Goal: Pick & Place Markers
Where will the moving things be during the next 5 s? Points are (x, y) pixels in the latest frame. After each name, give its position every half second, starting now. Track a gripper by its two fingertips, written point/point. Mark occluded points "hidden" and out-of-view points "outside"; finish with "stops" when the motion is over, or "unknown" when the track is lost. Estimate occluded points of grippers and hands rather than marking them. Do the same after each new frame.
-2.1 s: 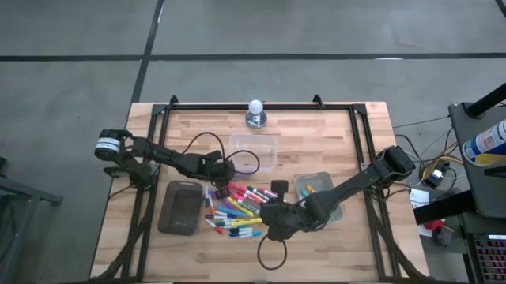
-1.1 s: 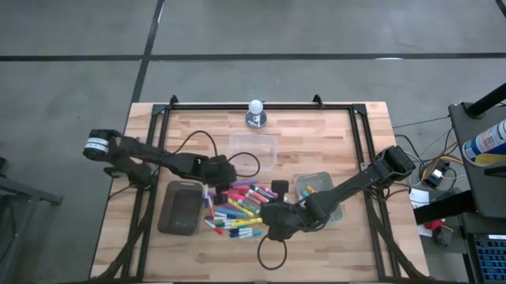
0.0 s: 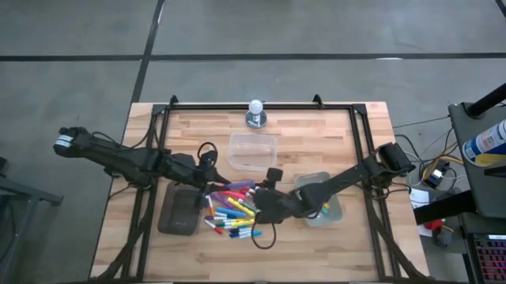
purple marker: (240, 185) (239, 190) (238, 192) (237, 193) (241, 192) (267, 186) (299, 179) hidden hidden hidden hidden
robot's right gripper: (249, 192)/(251, 184) (237, 195)/(239, 188) (234, 197)/(235, 189) (232, 198)/(233, 190) (232, 197)/(233, 192) (251, 183)/(252, 178) (310, 174)/(313, 171) (319, 196)/(321, 193) (314, 195)/(318, 190) (302, 189)/(307, 182) (272, 190)/(274, 182)

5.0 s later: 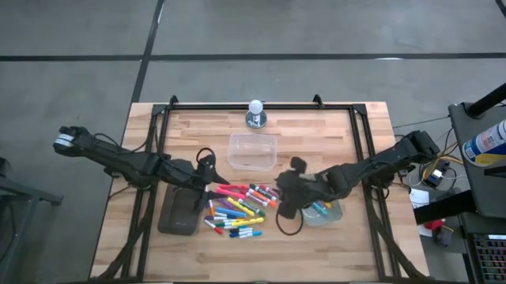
robot's left gripper: (229, 184)/(227, 195) (229, 185)/(228, 196) (231, 183)/(230, 195) (232, 182)/(230, 194) (233, 174)/(232, 186) (234, 175)/(234, 187) (236, 170)/(237, 181) (231, 172)/(233, 182) (233, 176)/(234, 186) stops
robot's right gripper: (272, 190)/(274, 182) (258, 195)/(259, 188) (259, 181)/(260, 176) (264, 176)/(265, 173) (264, 170)/(264, 166) (262, 169)/(263, 166) (255, 173)/(256, 169) (261, 193)/(261, 189) stops

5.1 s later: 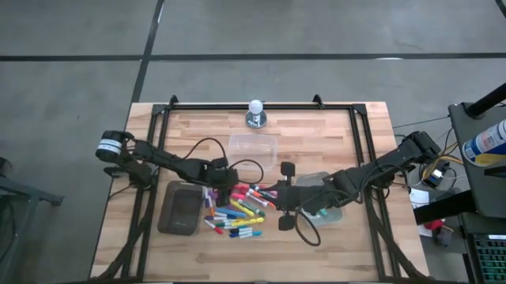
red marker: (233, 186) (235, 186) (238, 185) (238, 185) (237, 186) (235, 183) (233, 180) (232, 177) (232, 176) (236, 179) (239, 180)
robot's left gripper: (231, 180)/(232, 189) (232, 181)/(232, 185) (234, 184)/(234, 184) (232, 185)/(232, 188) (235, 184)/(235, 190) (232, 176)/(233, 183) (229, 170)/(230, 176) (227, 171)/(227, 177) (229, 178)/(229, 182) (232, 184)/(232, 186) (239, 178)/(239, 181)

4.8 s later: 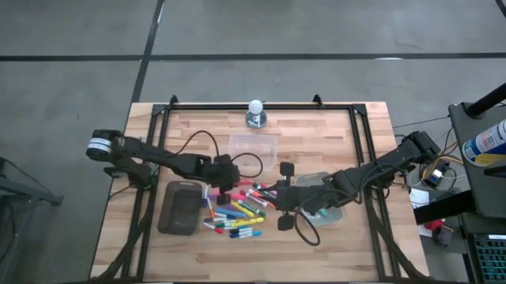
red marker: (240, 182) (238, 177) (237, 176) (240, 181) (240, 181) (241, 182) (245, 183) (265, 185) (303, 191) hidden (315, 200)
robot's left gripper: (237, 182)/(237, 184) (238, 176)/(238, 178) (237, 176)/(236, 179) (242, 180)/(241, 183) (243, 180)/(243, 184) (243, 181)/(243, 185) (244, 175)/(243, 184) stops
robot's right gripper: (259, 196)/(259, 191) (257, 190)/(258, 186) (253, 182)/(256, 169) (249, 186)/(251, 172) (249, 187)/(250, 178) (249, 185)/(250, 180) (250, 185)/(251, 181) (268, 178)/(269, 175) (306, 179)/(308, 176) (318, 195)/(321, 192) (317, 199)/(320, 194)

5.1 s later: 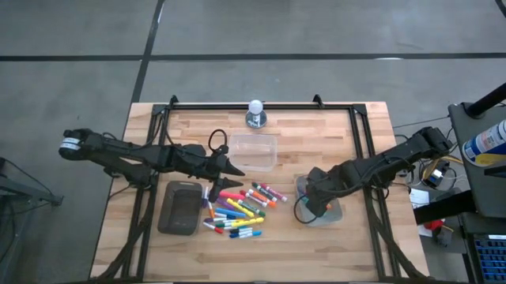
robot's left gripper: (244, 175)/(243, 184) (244, 175)/(243, 184) (239, 179)/(238, 187) (232, 182)/(232, 190) (235, 180)/(235, 188) (235, 181)/(234, 189) stops
robot's right gripper: (316, 199)/(320, 193) (311, 198)/(316, 190) (284, 193)/(287, 183) (271, 181)/(272, 169) (272, 182)/(273, 169) (271, 182)/(272, 170) (268, 184)/(269, 172) (268, 184)/(269, 171) (268, 184)/(269, 171) (268, 187)/(268, 174) (268, 188)/(269, 175)

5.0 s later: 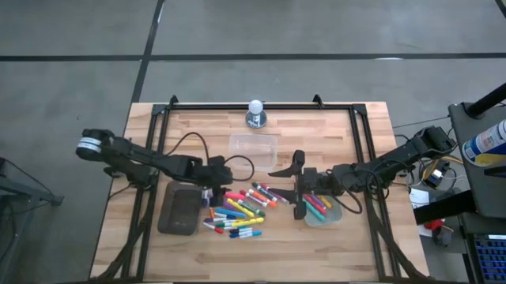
pink marker: (230, 195) (230, 195) (230, 195) (230, 195) (230, 195) (231, 194) (235, 193) (245, 192) (258, 189) (265, 184) (266, 184)
robot's left gripper: (231, 181)/(231, 189) (229, 182)/(229, 190) (228, 182)/(227, 190) (227, 183)/(227, 191) (225, 188)/(224, 196) (225, 191)/(224, 196) (227, 192)/(227, 194) (238, 192)/(238, 194) (258, 184)/(257, 187) (258, 179)/(257, 182) (261, 181)/(260, 184)
robot's right gripper: (268, 188)/(269, 175) (269, 190)/(269, 177) (273, 197)/(273, 183) (273, 193)/(273, 179) (273, 193)/(273, 179) (273, 193)/(273, 179) (273, 193)/(273, 179) (273, 188)/(274, 174) (286, 193)/(288, 179) (285, 189)/(288, 177) (279, 190)/(282, 178)

